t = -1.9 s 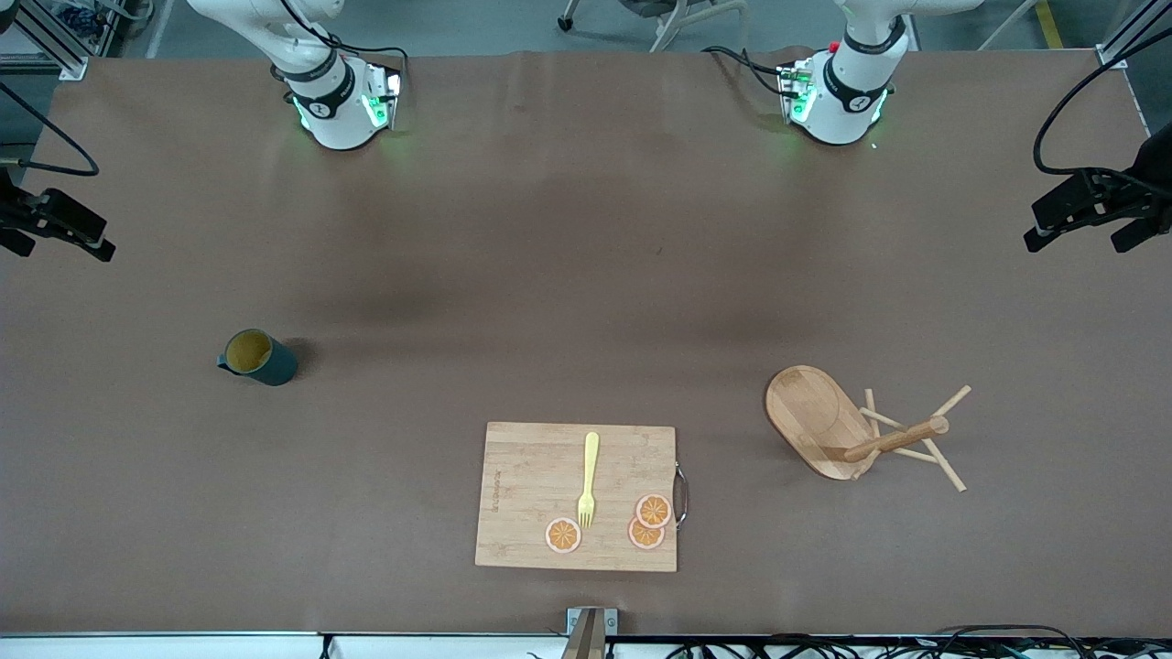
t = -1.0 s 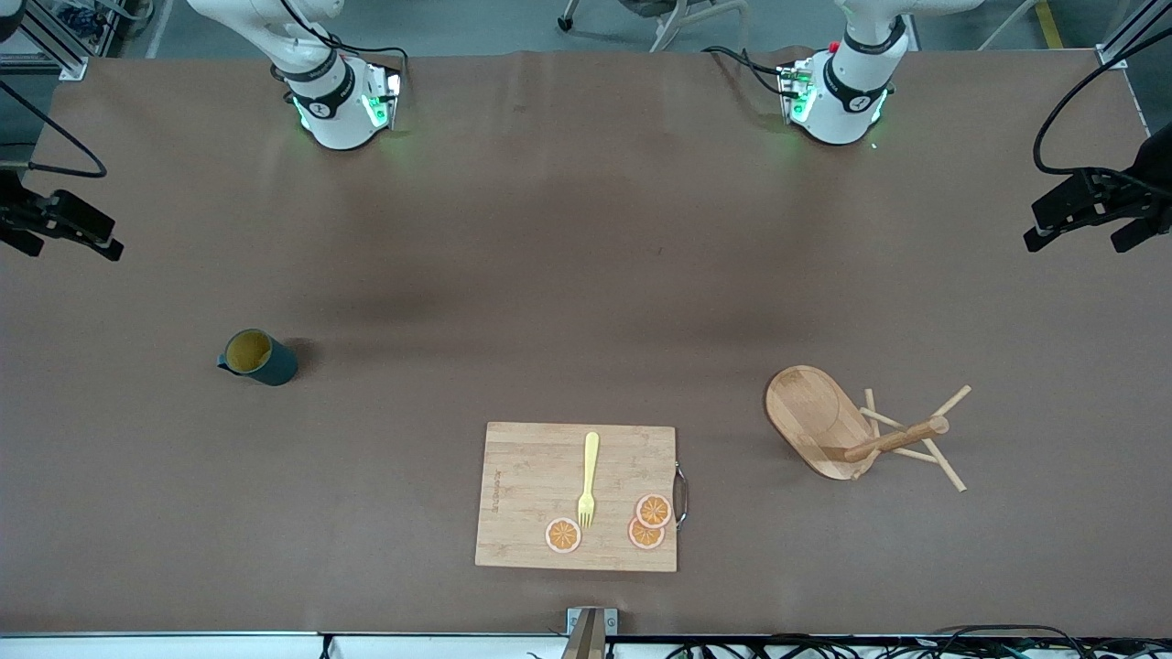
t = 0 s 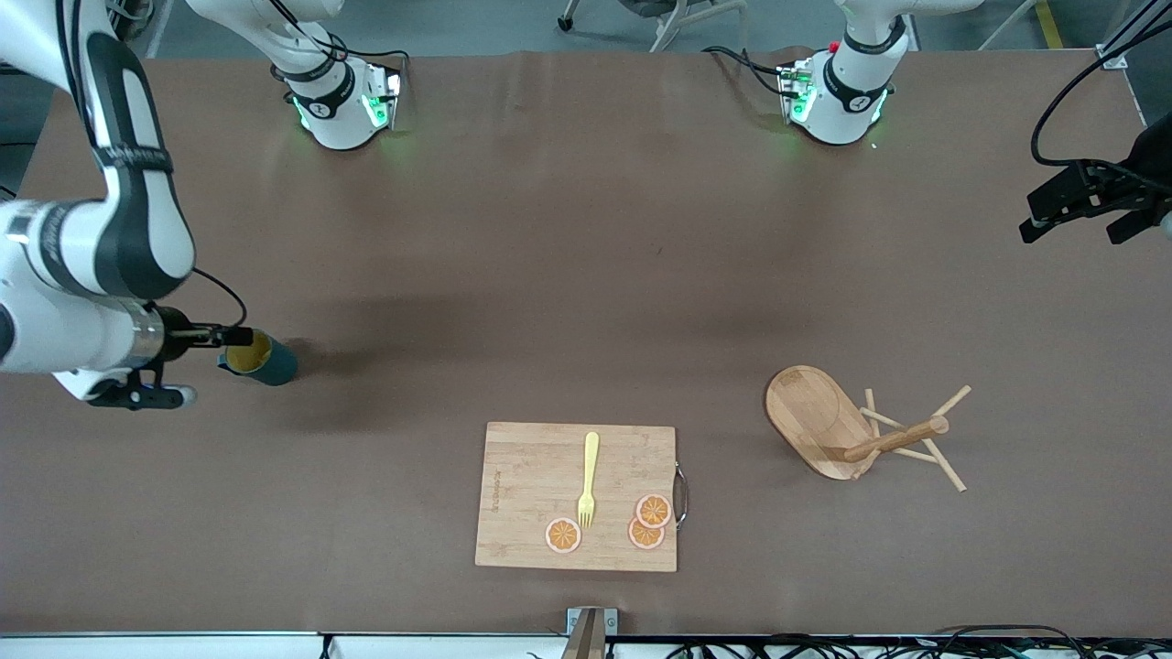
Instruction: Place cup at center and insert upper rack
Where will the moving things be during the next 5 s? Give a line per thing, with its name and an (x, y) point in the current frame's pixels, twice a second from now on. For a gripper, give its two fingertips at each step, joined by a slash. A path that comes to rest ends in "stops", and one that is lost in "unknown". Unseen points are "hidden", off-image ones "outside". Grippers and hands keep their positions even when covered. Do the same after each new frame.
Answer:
dark teal cup: (258, 357) (258, 357) (259, 357) (264, 357) (318, 364) (433, 346) hidden hidden hidden hidden hidden
robot's left gripper: (1026, 237)/(1106, 237) (1012, 235)/(1093, 237) (1008, 235)/(1089, 238) (1009, 229)/(1092, 233) (1010, 229)/(1093, 233) (993, 230)/(1076, 236) (898, 226)/(977, 232) (814, 227)/(889, 231) (778, 243)/(850, 245) stops
robot's right gripper: (192, 334)/(247, 336) (230, 354)/(280, 356) (254, 352)/(290, 352) (274, 350)/(277, 350) (322, 361)/(324, 361) (455, 335)/(457, 335) (574, 297)/(576, 298) (630, 273)/(633, 273) (659, 271)/(661, 271) (654, 276)/(670, 277) (634, 277)/(683, 286)

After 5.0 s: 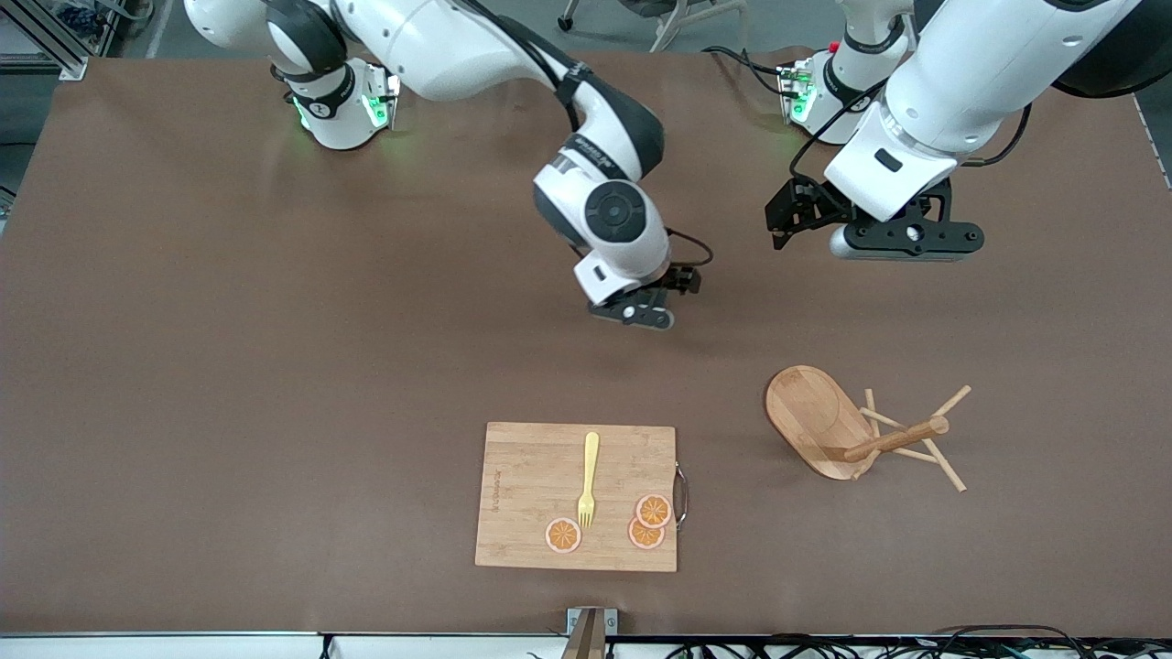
robot's left gripper: (778, 243)/(850, 245) (770, 239)/(842, 242) (690, 209)/(761, 204) (574, 187)/(637, 173) (523, 195)/(577, 177) (523, 225)/(567, 202) (540, 263)/(581, 240) (560, 272)/(601, 251) (572, 271)/(613, 250) (568, 277)/(611, 260) (567, 288)/(611, 272)
robot's right gripper: (632, 278)/(682, 287) (437, 327)/(497, 342) (156, 377)/(220, 383) (17, 338)/(85, 348) outside/(74, 316) (6, 293)/(84, 300) (29, 295)/(103, 301) (37, 294)/(110, 300) (43, 285)/(116, 291) stops

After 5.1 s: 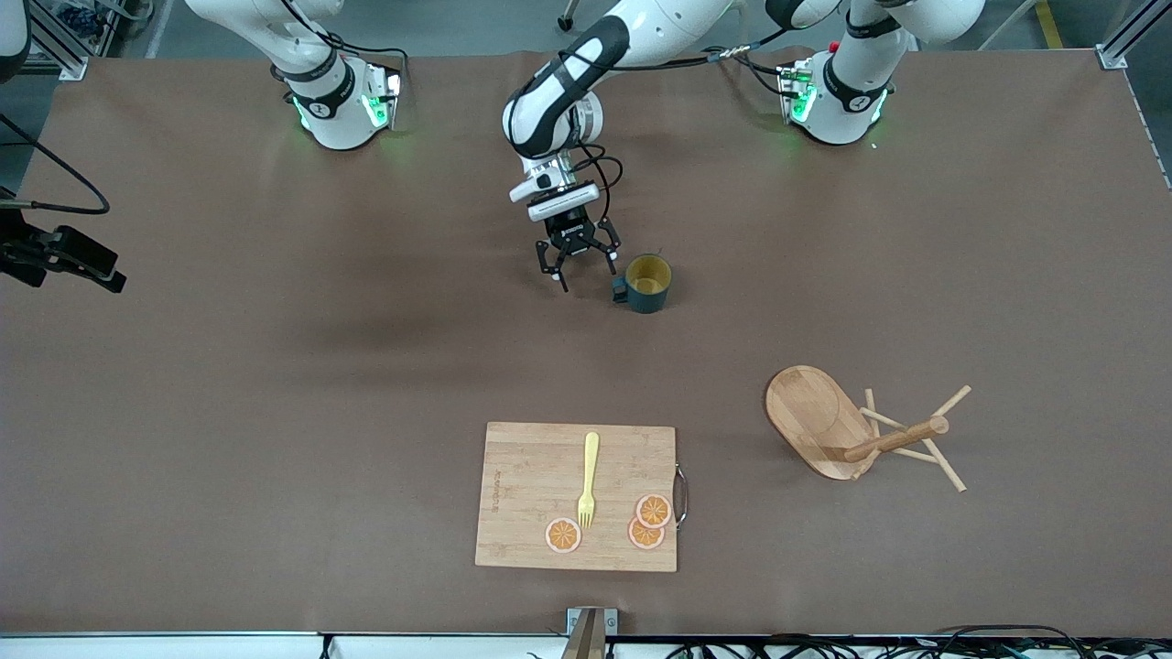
dark teal cup: (645, 284) (645, 284) (645, 284) (645, 284) (645, 284) (637, 287) (632, 288) (627, 289) (639, 289) (669, 282) hidden
robot's left gripper: (569, 290)/(612, 274) (576, 296)/(619, 280) (576, 301)/(619, 285) (575, 302)/(618, 287) (581, 312)/(622, 297) (591, 314)/(615, 306) (602, 315)/(606, 313) (600, 317)/(603, 315) (606, 314)/(609, 312) (623, 309)/(625, 306) (673, 346)/(674, 343)

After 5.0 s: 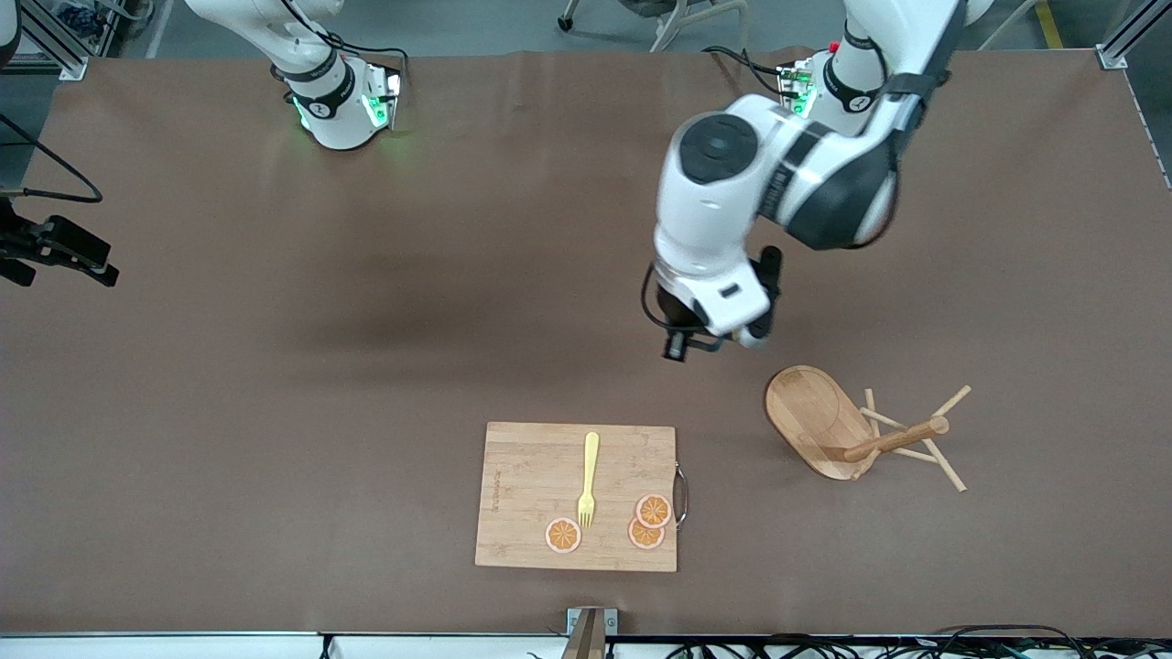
dark teal cup: hidden (758, 331) (781, 353) (791, 377) (805, 385) (816, 386) (828, 389) (842, 392) (848, 394) stops
robot's left gripper: (675, 348)/(676, 345) (724, 377)/(724, 373) (774, 404)/(773, 400) (790, 433)/(788, 429) (807, 439)/(806, 435) (815, 438)/(814, 434) (827, 439)/(826, 435) (844, 443)/(843, 440) stops

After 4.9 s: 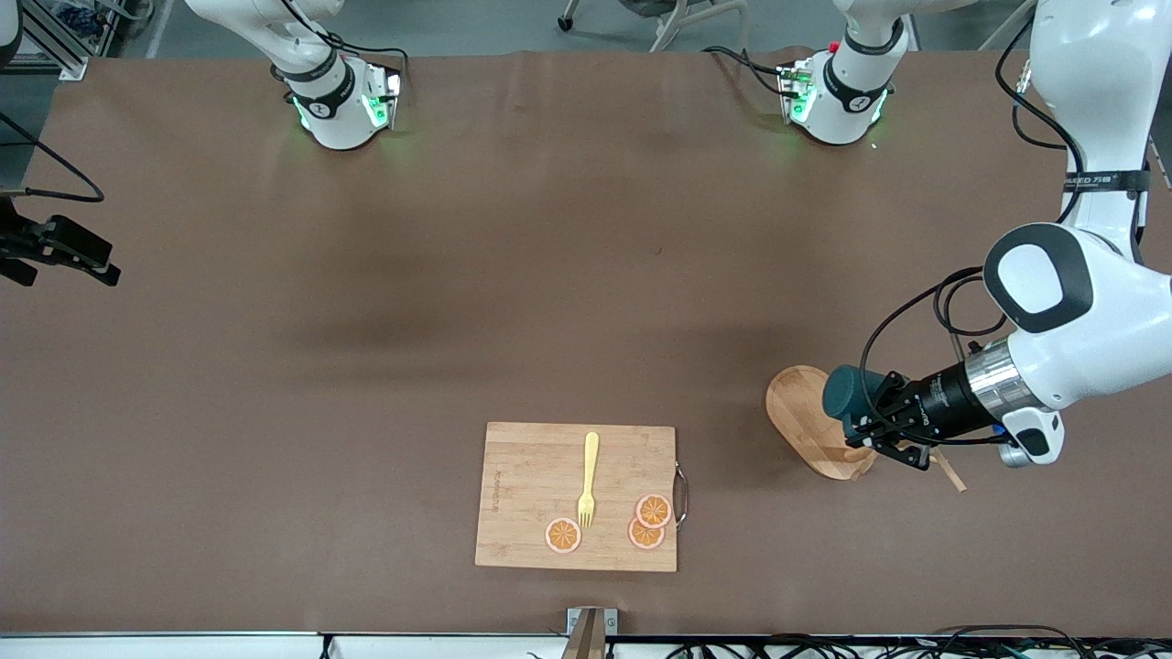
robot's left gripper: (852, 444)/(851, 440) (858, 445)/(857, 441) (867, 466)/(859, 421) (889, 471)/(878, 411) (918, 468)/(908, 408) (968, 443)/(962, 386) (1005, 361)/(1044, 324) (1055, 264)/(1121, 252) (1036, 233)/(1111, 230) (1026, 232)/(1100, 231) (1024, 235)/(1099, 236)

